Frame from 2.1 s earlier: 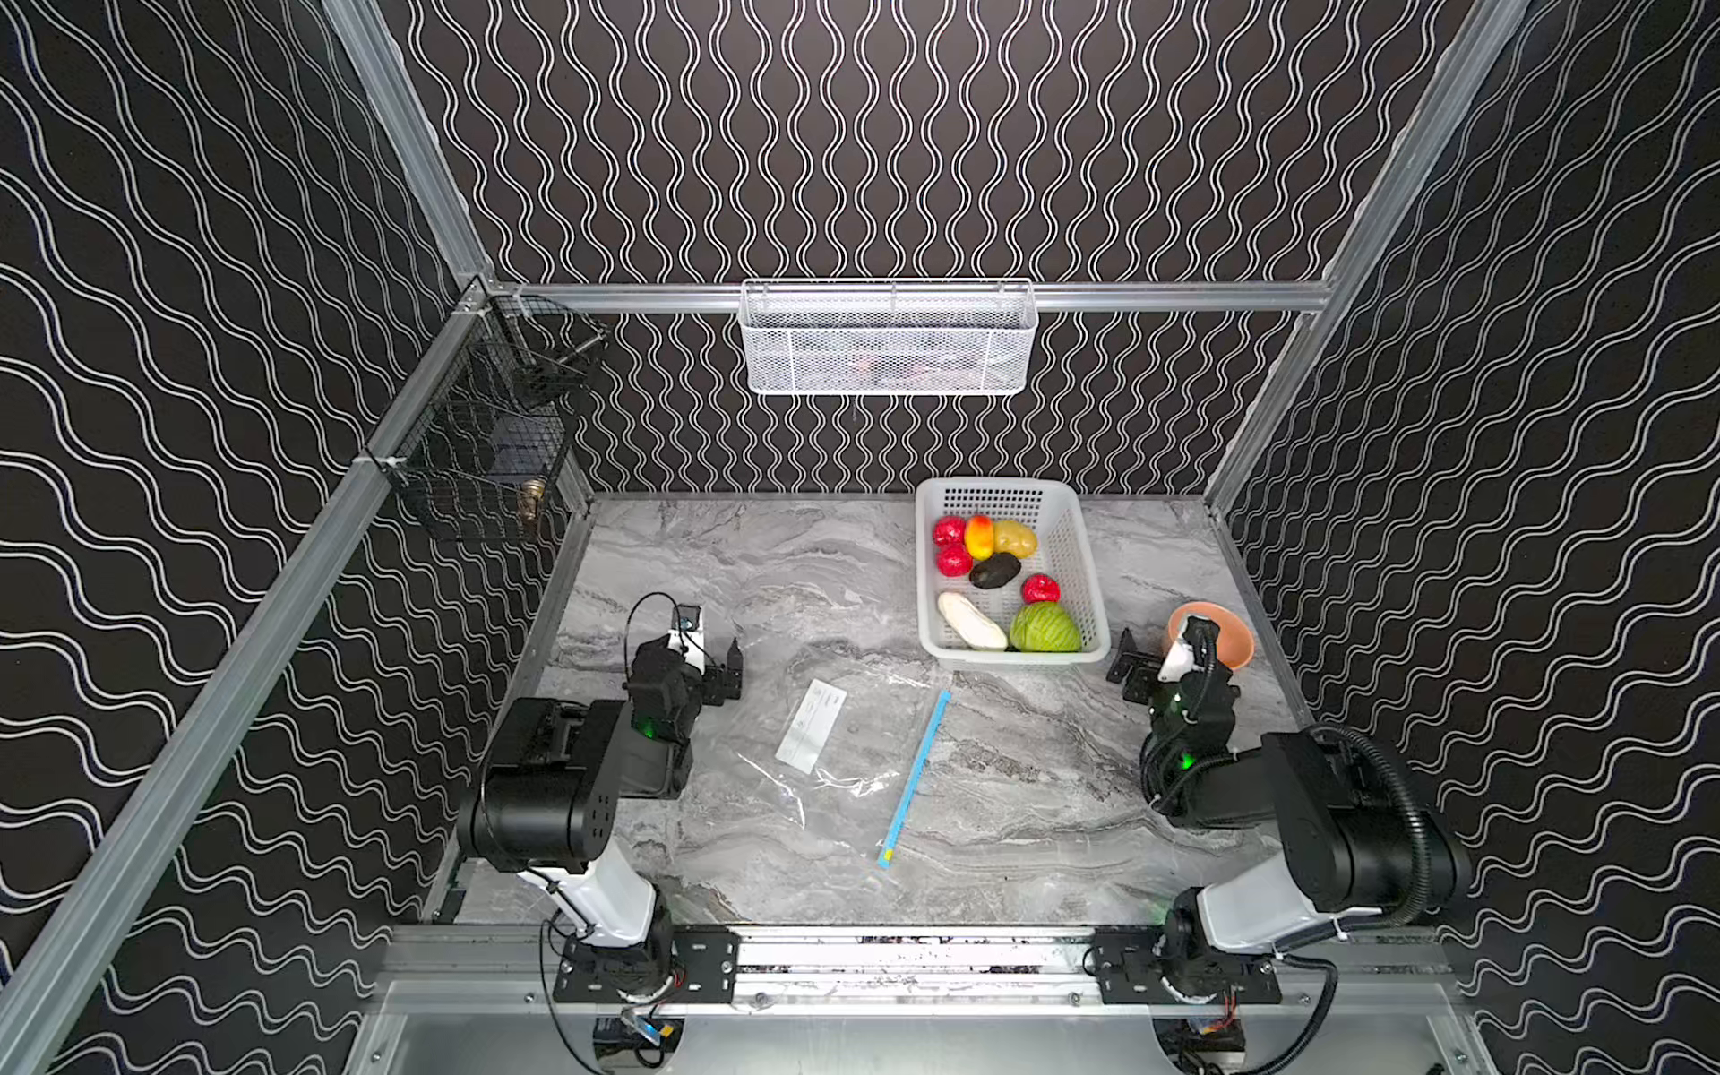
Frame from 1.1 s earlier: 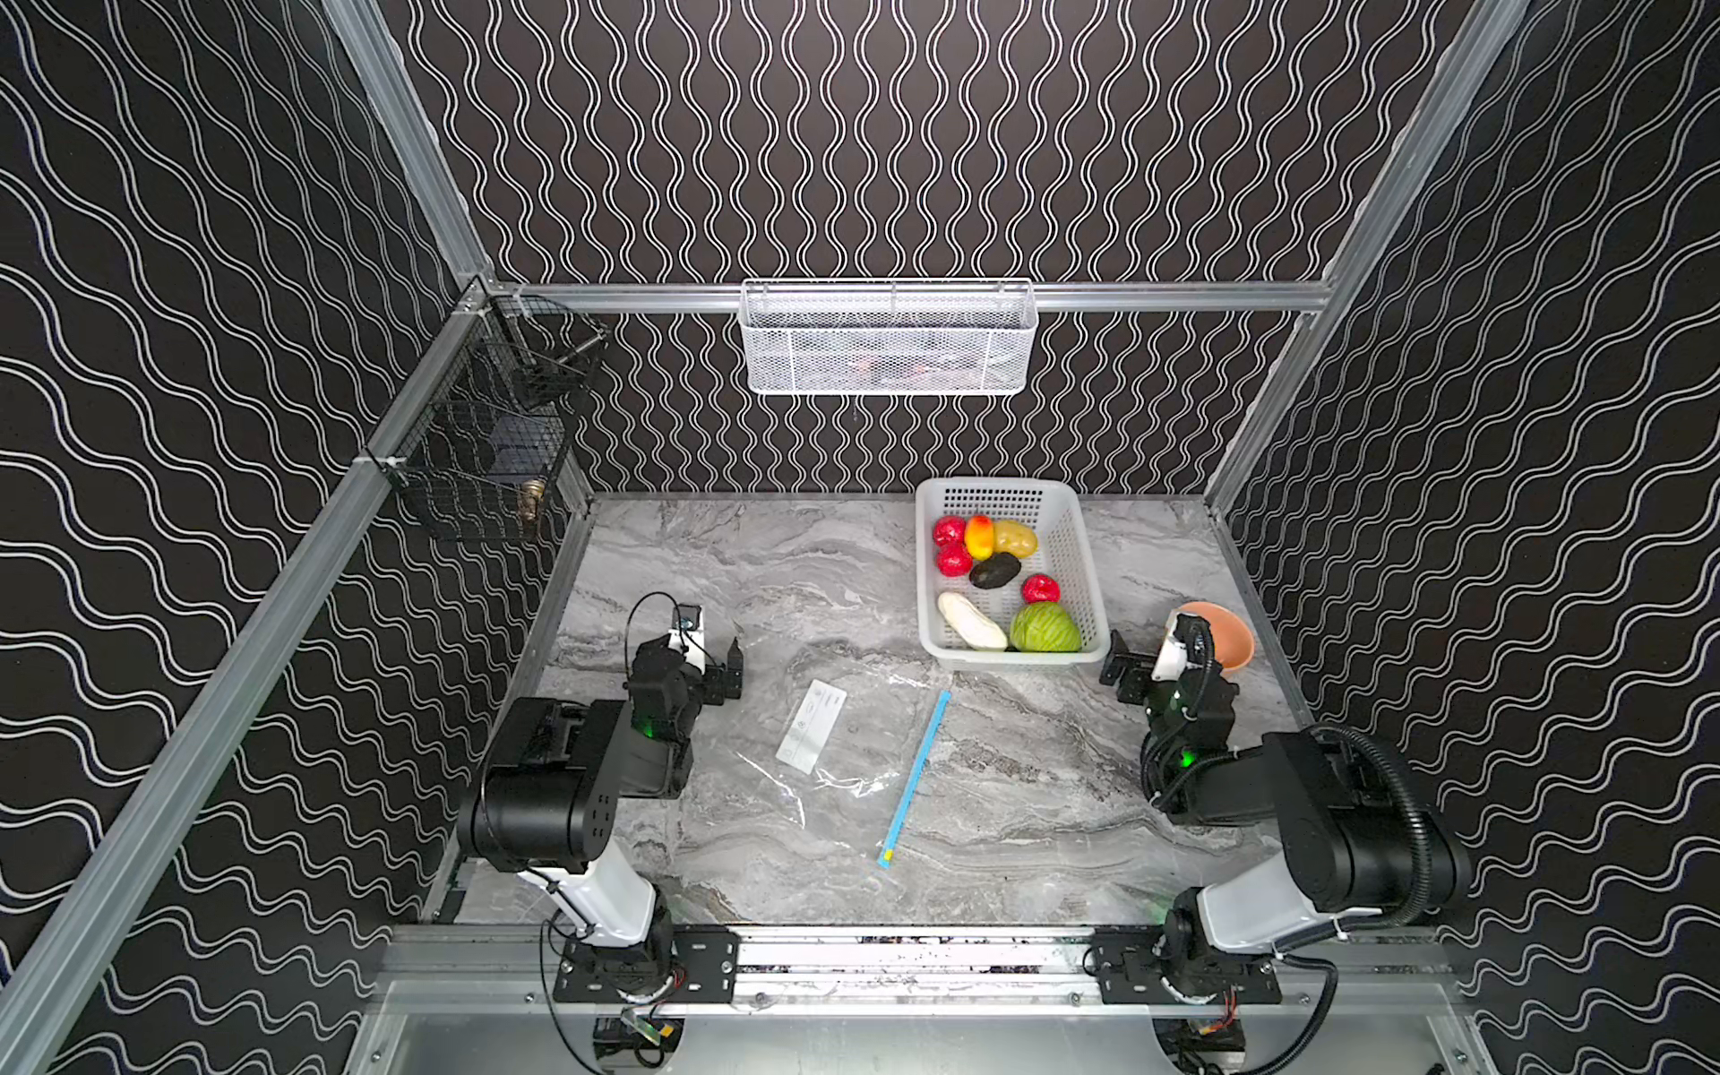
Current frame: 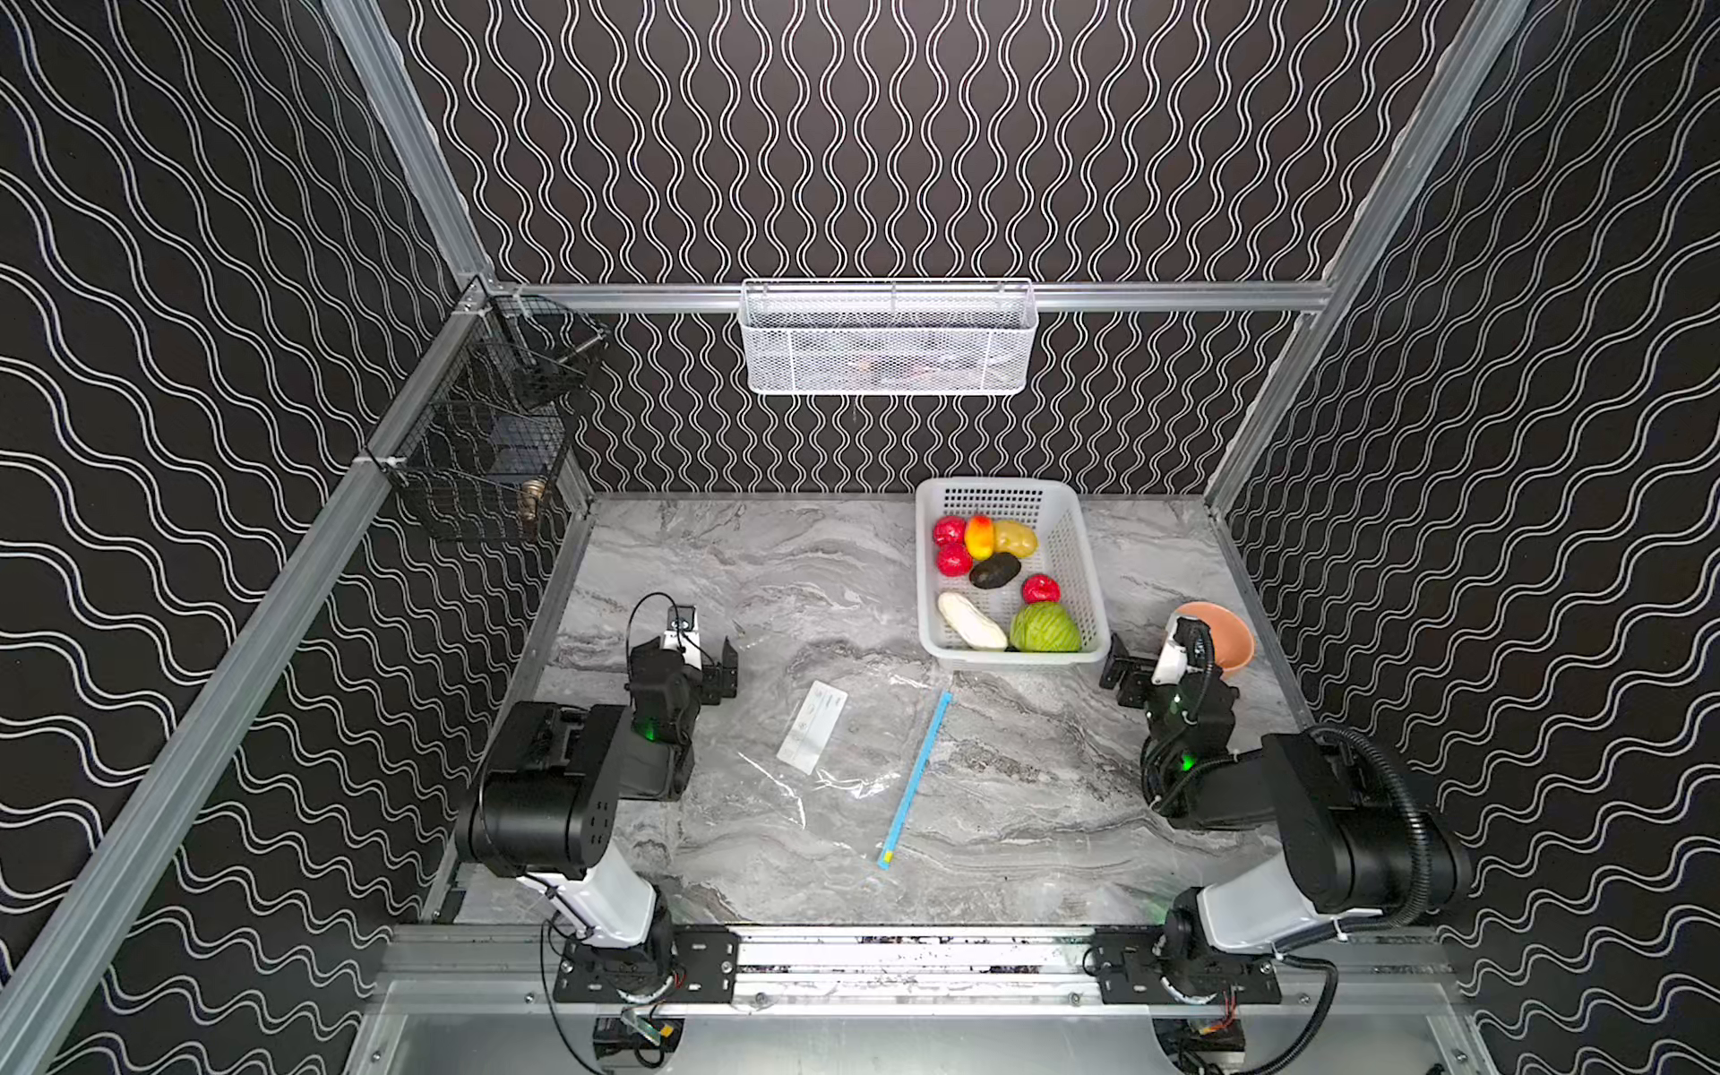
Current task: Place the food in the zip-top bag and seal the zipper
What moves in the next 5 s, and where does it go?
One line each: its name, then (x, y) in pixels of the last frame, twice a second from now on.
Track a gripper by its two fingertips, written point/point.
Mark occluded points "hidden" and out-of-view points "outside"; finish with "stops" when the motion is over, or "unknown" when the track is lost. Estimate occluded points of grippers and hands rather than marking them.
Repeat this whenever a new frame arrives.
clear zip-top bag with blue zipper: (838, 747) (838, 747) (838, 747) (838, 747) (838, 747) (838, 747) (838, 747) (834, 742) (820, 714) (800, 672) (795, 624)
robot's left gripper: (663, 641)/(727, 645) (662, 606)/(727, 608) (684, 575)/(747, 578) (776, 604)/(838, 623) (854, 669)/(911, 710) (873, 729)/(928, 776) (879, 744)/(930, 792) (888, 764)/(912, 788) (900, 771)/(900, 771) (852, 716)/(852, 717) (834, 638)/(834, 638)
robot's right gripper: (1119, 635)/(1185, 641) (1135, 601)/(1204, 611) (1143, 587)/(1210, 605) (1136, 577)/(1202, 596) (1133, 589)/(1198, 610) (1134, 591)/(1199, 613) (1131, 602)/(1196, 622) (1124, 606)/(1189, 624) (1122, 607)/(1187, 623) (1128, 592)/(1191, 613) (1073, 612)/(1127, 634)

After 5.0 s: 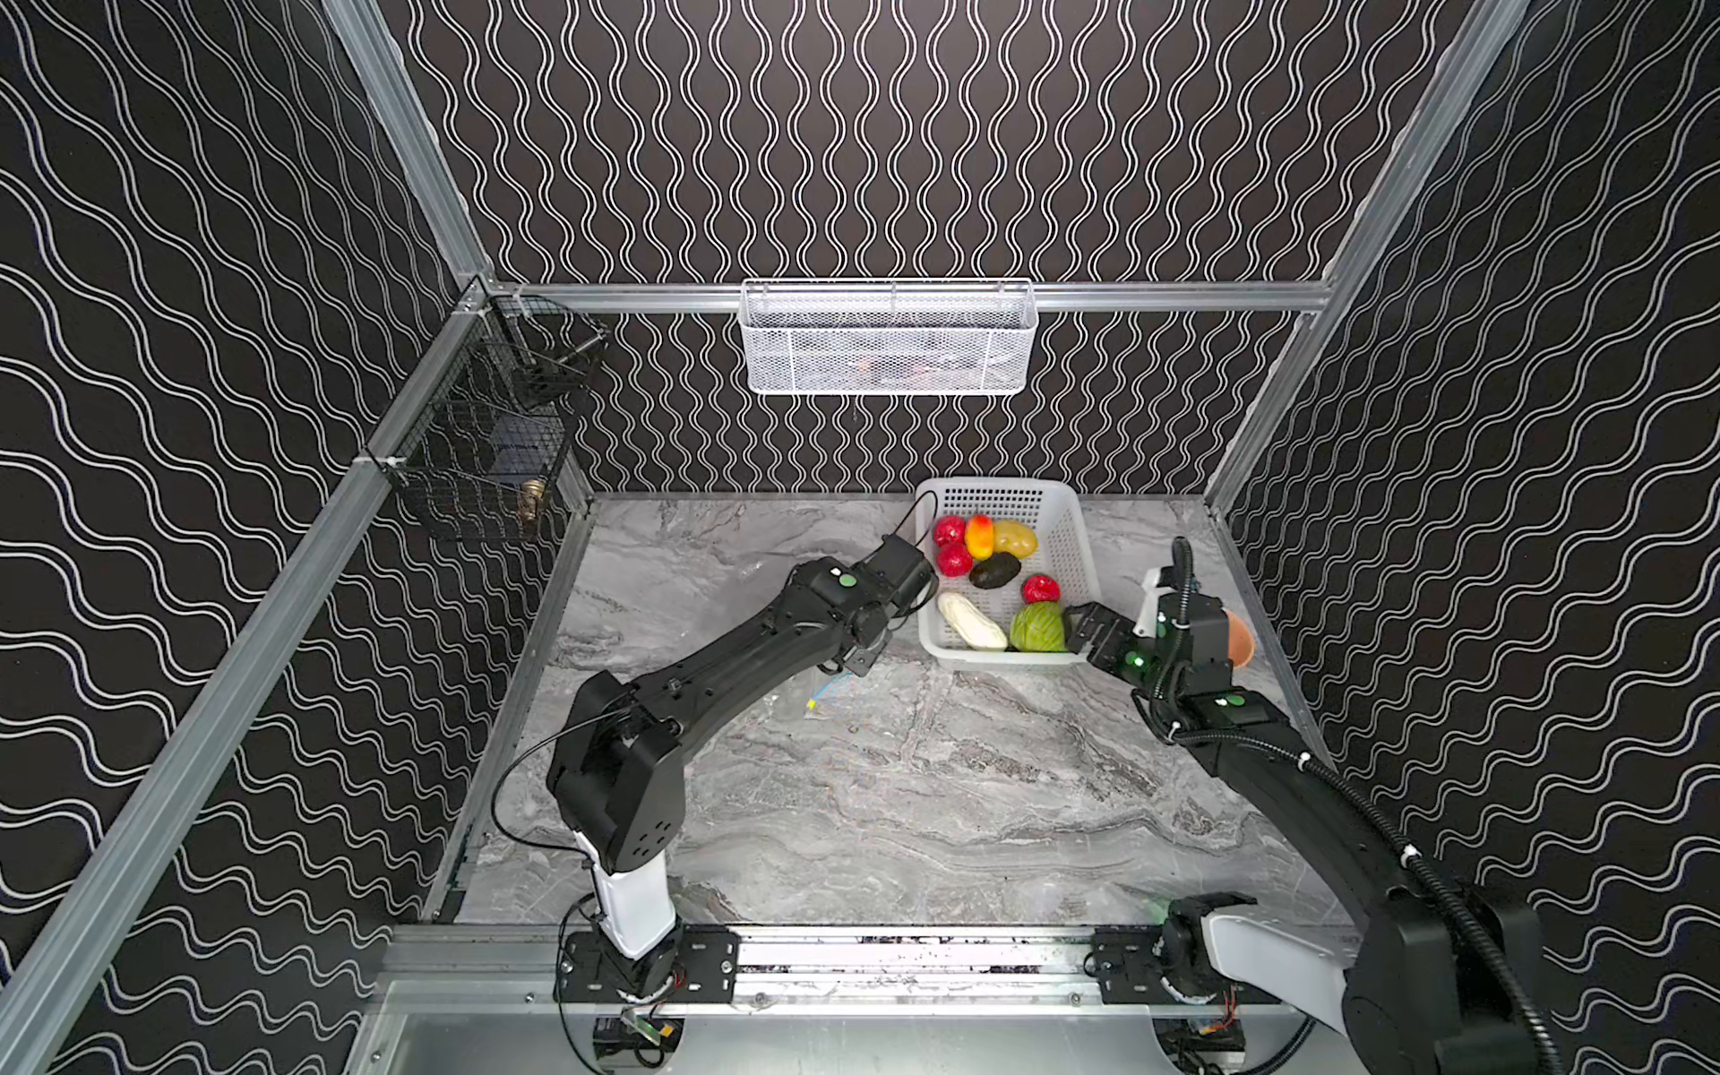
clear zip-top bag with blue zipper: (795, 621) (804, 591) (833, 567) (833, 554) (825, 543) (820, 543) (817, 544) (830, 551) (847, 556) stops
robot's left gripper: (832, 634)/(832, 635) (817, 583)/(818, 583) (838, 549)/(838, 549) (827, 540)/(828, 540) (767, 506)/(768, 506) (773, 516)/(774, 516) (787, 514)/(788, 514) (820, 531)/(821, 531) (842, 538)/(843, 539) stops
robot's right gripper: (1066, 612)/(1119, 632) (994, 589)/(1046, 604) (921, 563)/(969, 575) (868, 558)/(914, 570) (873, 563)/(921, 574) (862, 540)/(909, 550) (871, 529)/(918, 535) (955, 518)/(1005, 529) (976, 519)/(1024, 529) (974, 517)/(1012, 524) (969, 518)/(1001, 524)

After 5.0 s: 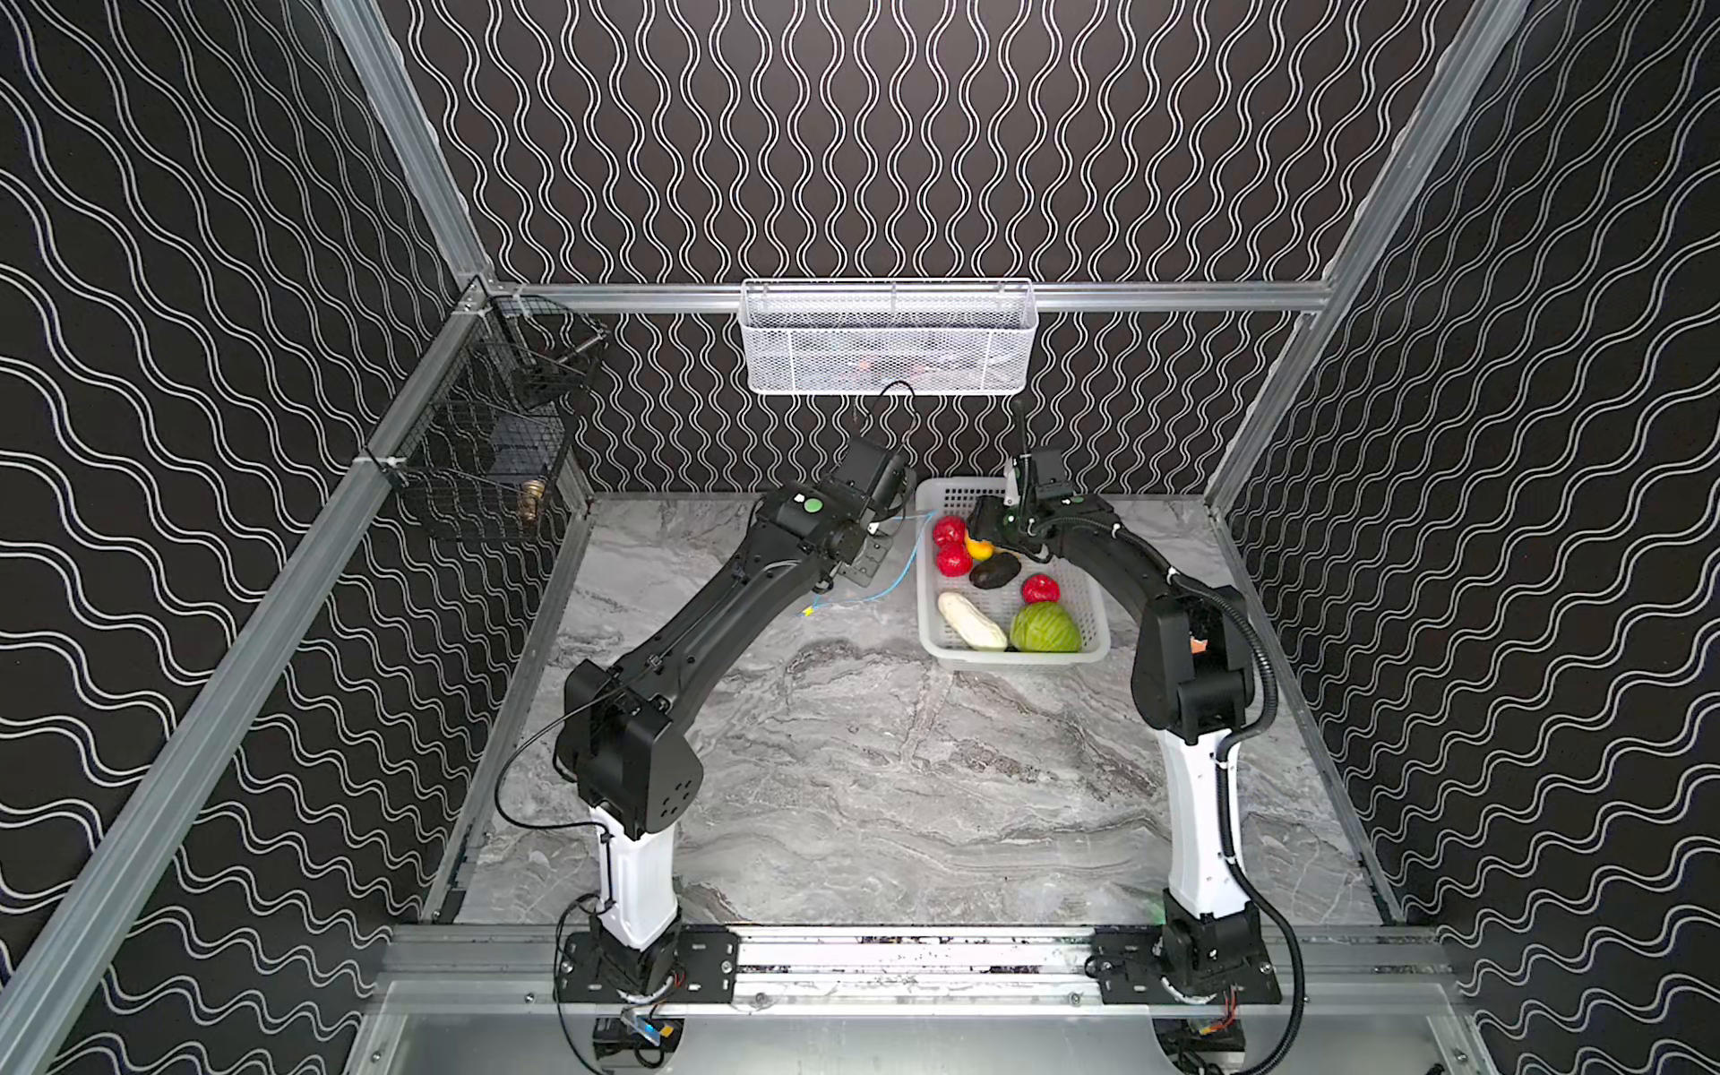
yellow-orange mango: (981, 537) (981, 537) (987, 534) (992, 531) (998, 520) (995, 512) (974, 524) (946, 540) (926, 548) (910, 552) (895, 556)
robot's right gripper: (969, 518)/(1001, 524) (969, 521)/(992, 526) (971, 530)/(990, 534) (980, 517)/(1000, 521) (990, 506)/(1009, 511) (991, 501)/(1005, 505) (976, 520)/(987, 520) (947, 528)/(959, 527) (913, 549)/(927, 551) (893, 546)/(908, 551) (874, 539)/(889, 545)

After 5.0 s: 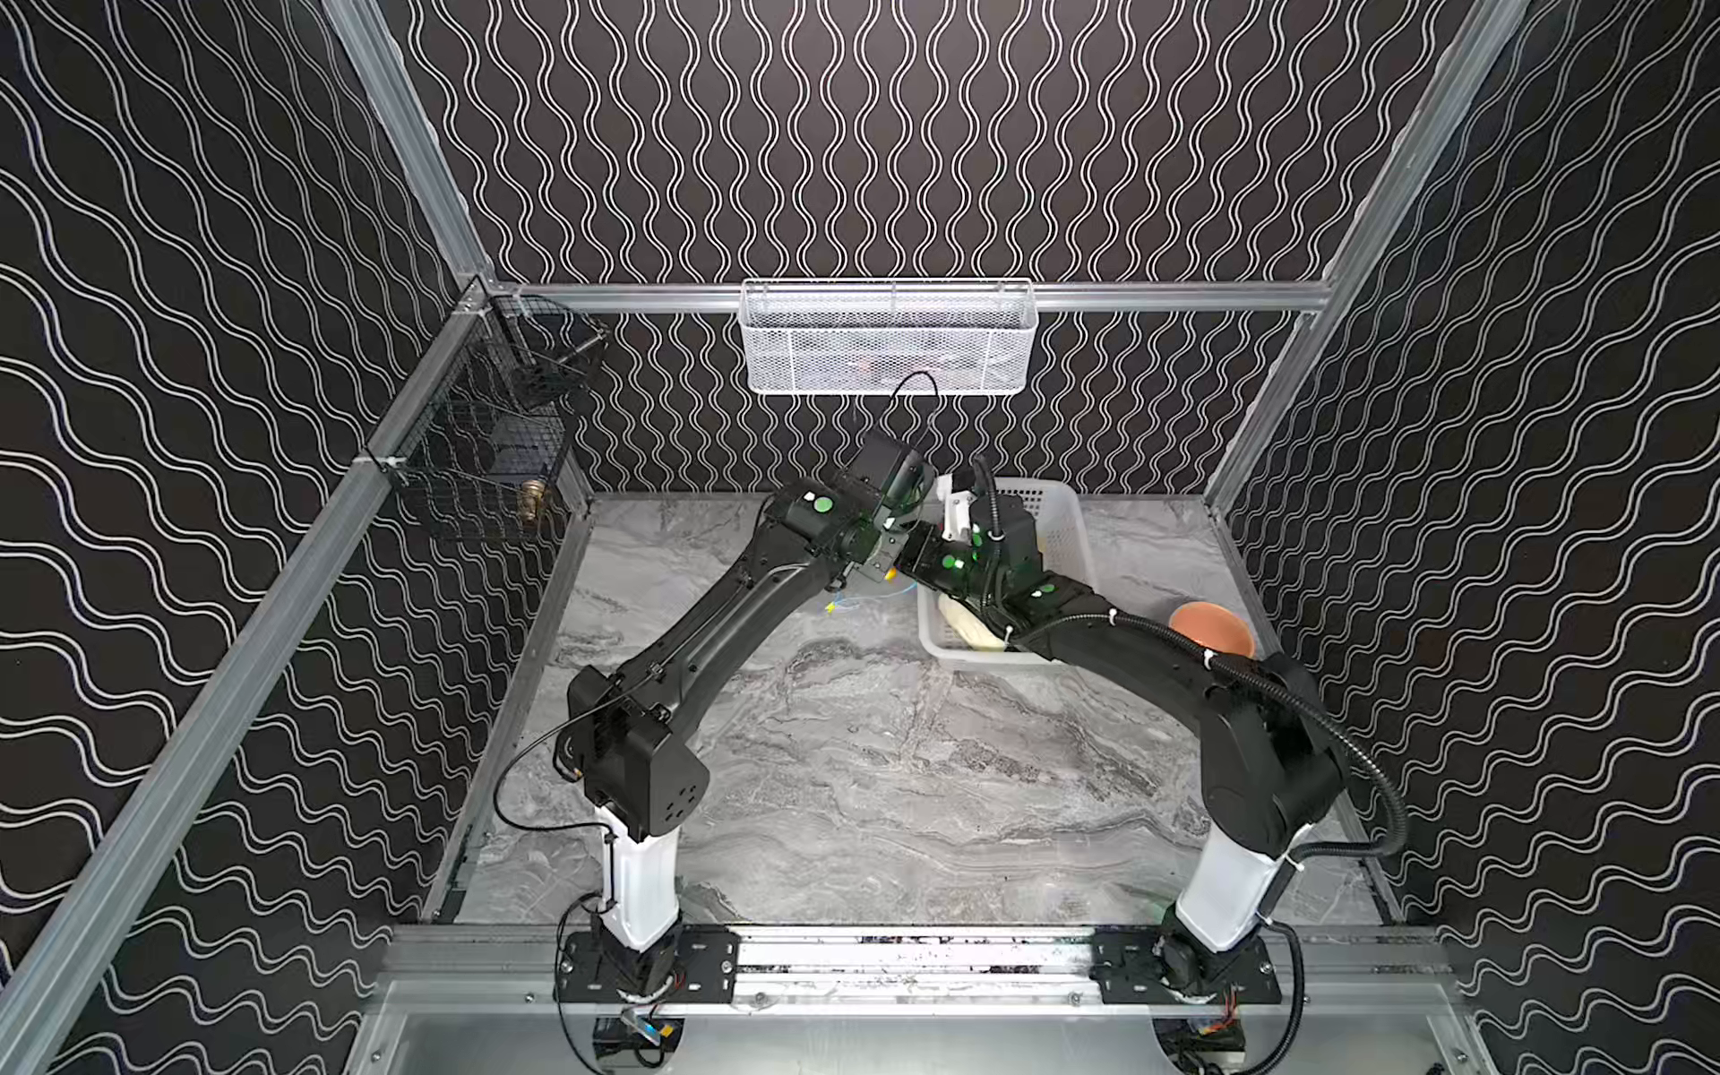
robot's right gripper: (874, 539)/(889, 545) (863, 536)/(883, 544) (860, 532)/(892, 544) (884, 536)/(923, 547) (901, 531)/(941, 538) (943, 529)/(988, 539) (967, 535)/(1025, 549) (970, 526)/(1028, 538) (952, 539)/(1007, 546) (944, 541)/(992, 545) (940, 548)/(982, 551)

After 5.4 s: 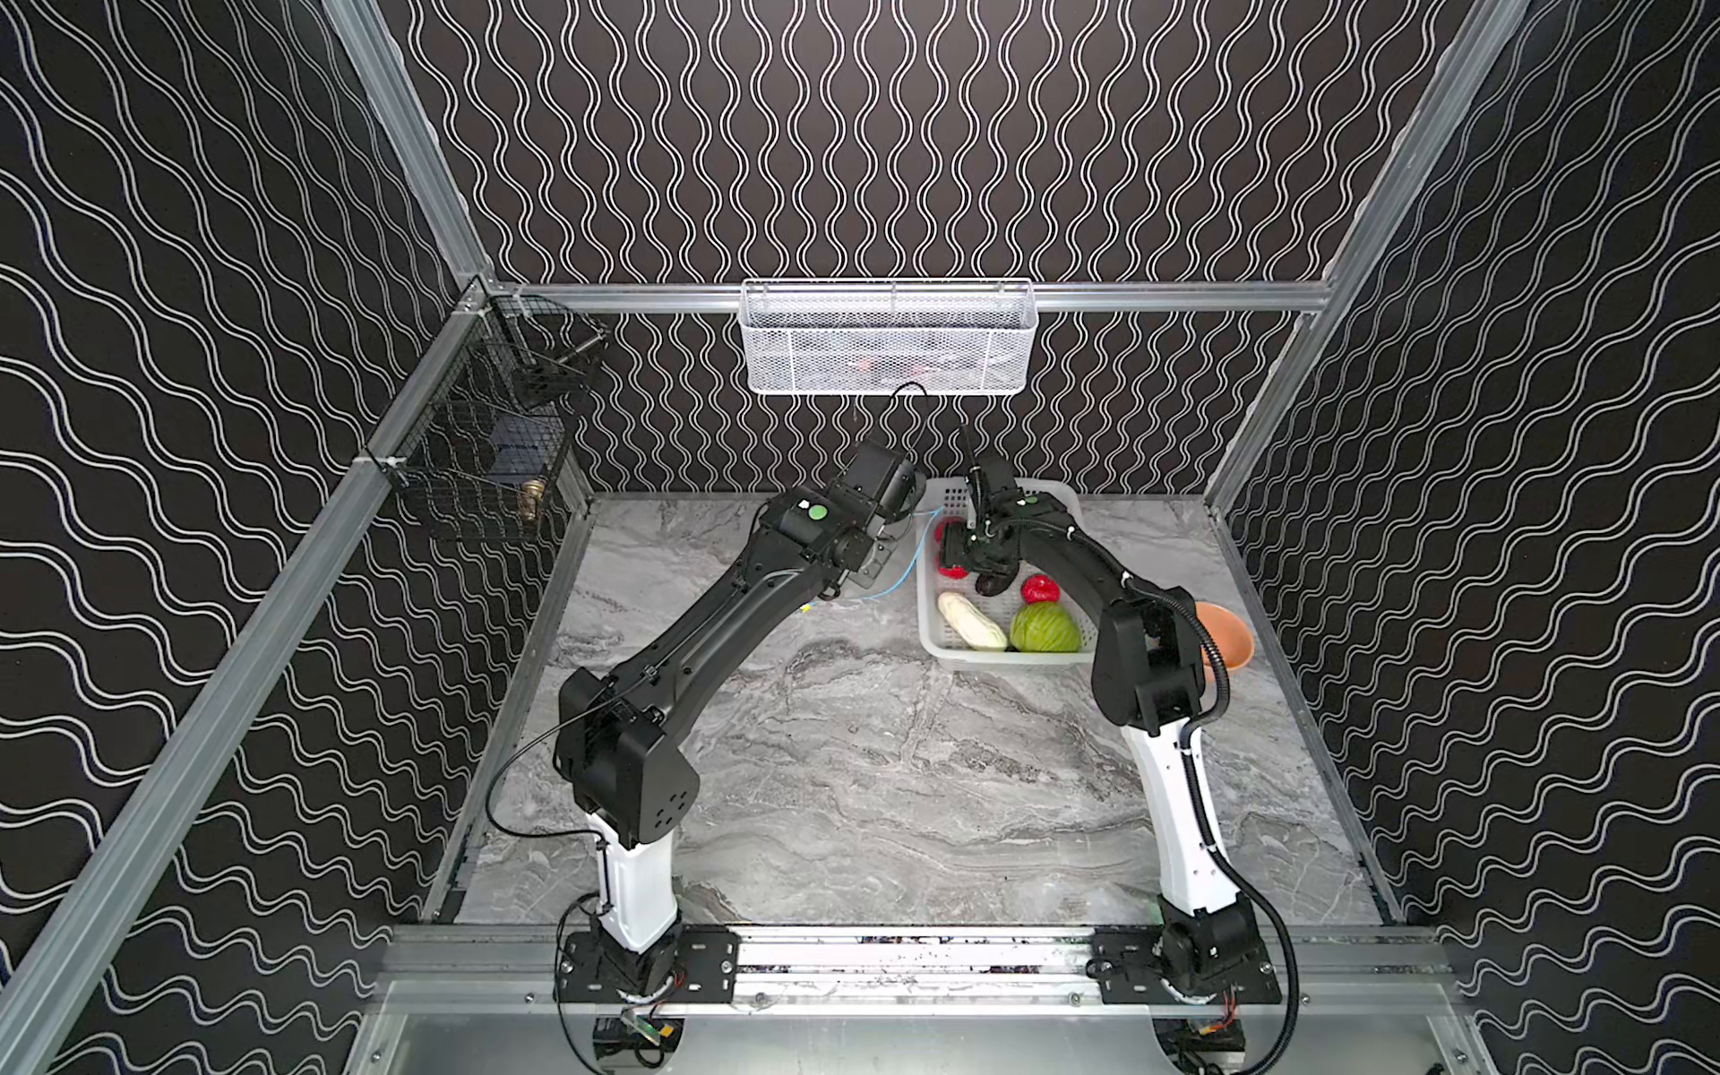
red round fruit: (951, 562) (953, 562) (957, 562) (964, 565) (975, 560) (985, 547) (991, 543) (982, 538) (951, 542) (925, 559) (918, 564)
robot's right gripper: (941, 553)/(974, 556) (943, 554)/(963, 556) (952, 551)/(962, 552) (960, 560)/(972, 562) (971, 555)/(983, 559) (984, 540)/(996, 544) (990, 541)/(1000, 545) (982, 539)/(990, 542) (952, 547)/(959, 548) (918, 563)/(925, 564) (907, 567)/(914, 570)

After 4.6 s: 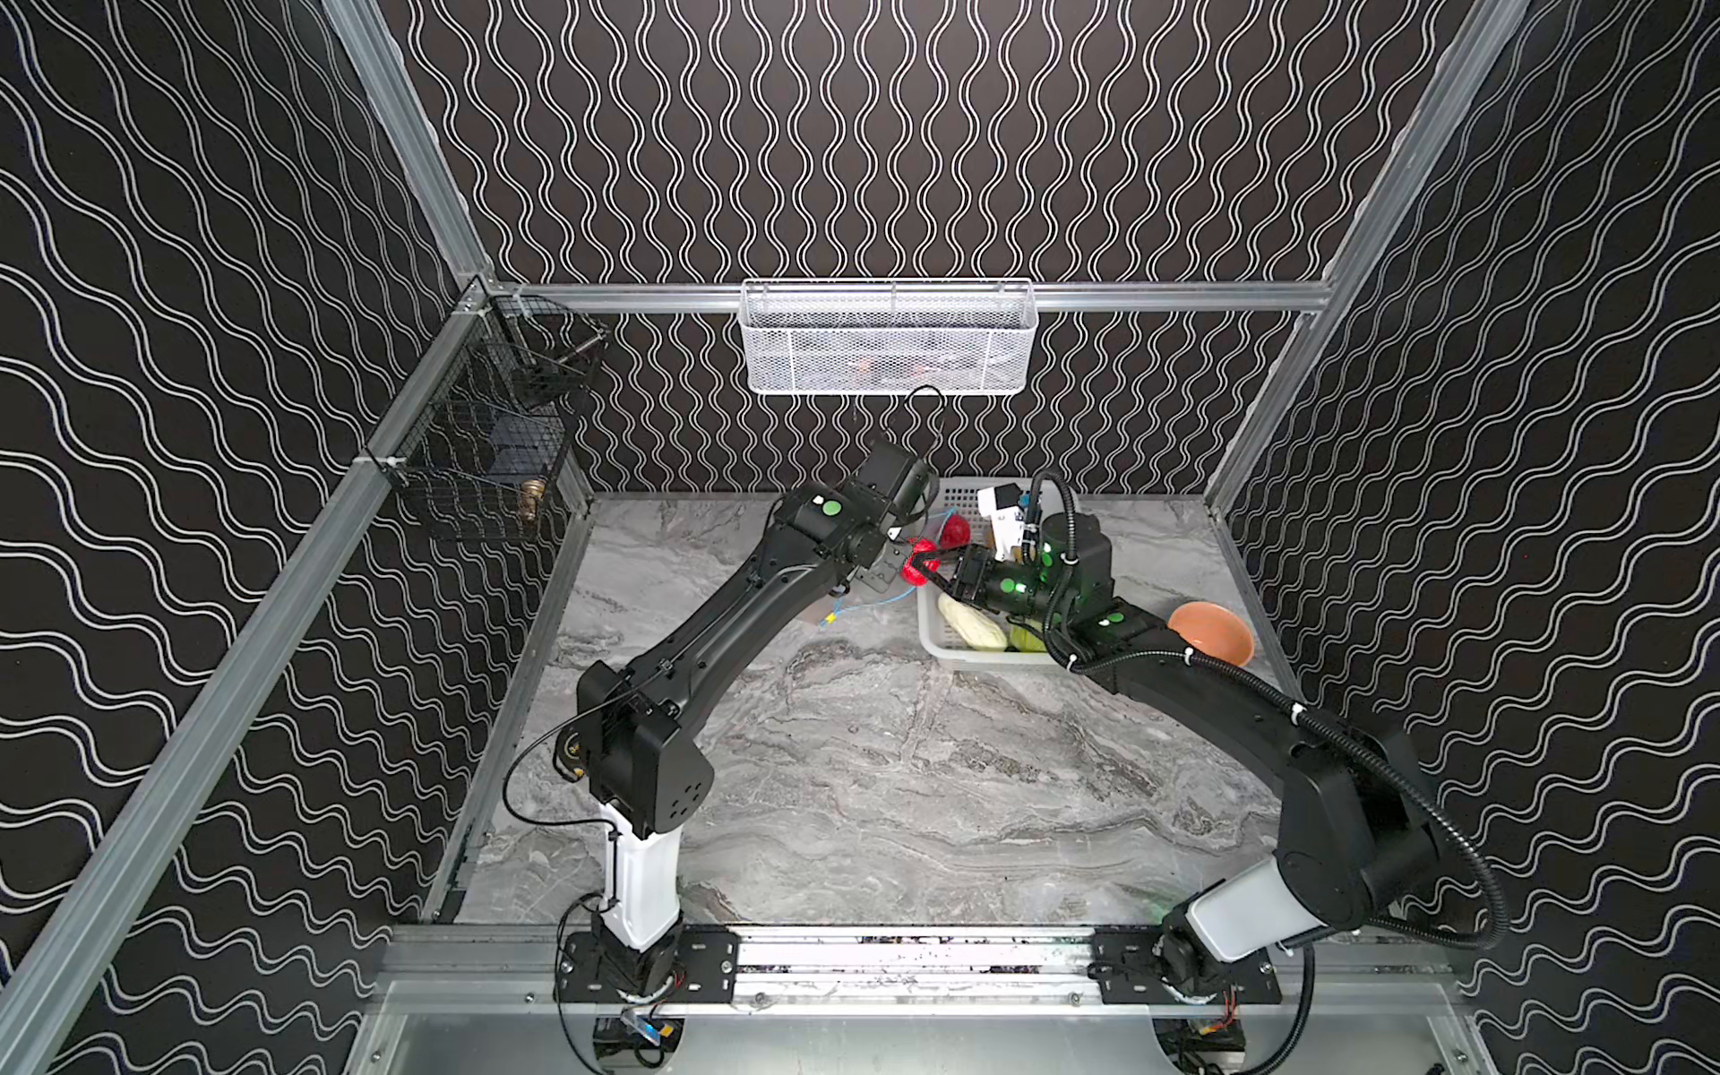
red round fruit: (922, 562) (917, 563) (913, 558) (911, 550) (909, 545) (912, 537) (919, 538) (919, 546) (904, 560) (888, 572) (873, 575)
robot's right gripper: (916, 564)/(923, 566) (906, 568)/(912, 571) (894, 550)/(901, 553) (874, 538)/(893, 547) (875, 534)/(912, 550) (887, 533)/(929, 548) (902, 539)/(942, 555) (902, 541)/(938, 553) (882, 549)/(915, 559) (875, 567)/(901, 570) (916, 596)/(933, 593)

